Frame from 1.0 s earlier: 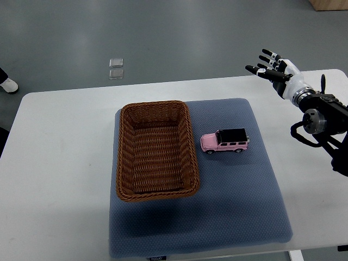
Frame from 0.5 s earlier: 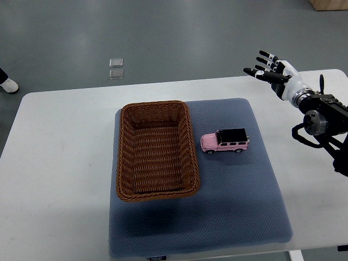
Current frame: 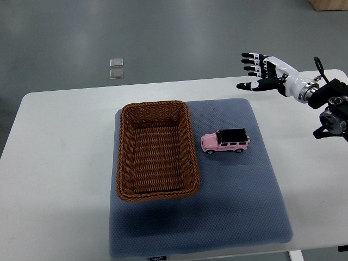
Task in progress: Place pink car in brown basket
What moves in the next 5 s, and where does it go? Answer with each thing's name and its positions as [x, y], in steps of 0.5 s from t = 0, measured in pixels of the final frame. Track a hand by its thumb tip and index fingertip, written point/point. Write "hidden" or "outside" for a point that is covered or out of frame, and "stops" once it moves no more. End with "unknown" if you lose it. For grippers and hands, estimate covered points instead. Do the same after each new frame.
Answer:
pink toy car: [225, 141] [225, 141] [225, 141] [225, 141] [225, 141] [226, 141] [223, 122] [201, 100] [153, 125] [152, 146] [156, 153]
white and black robot hand: [237, 86]/[242, 55] [240, 113]/[231, 81] [242, 139]/[220, 107] [239, 150]/[216, 120] [236, 153]/[214, 127] [233, 150]/[215, 130] [230, 131]/[214, 112] [211, 109]/[192, 88] [166, 133]/[144, 112] [162, 149]/[138, 131] [168, 141]/[143, 118]

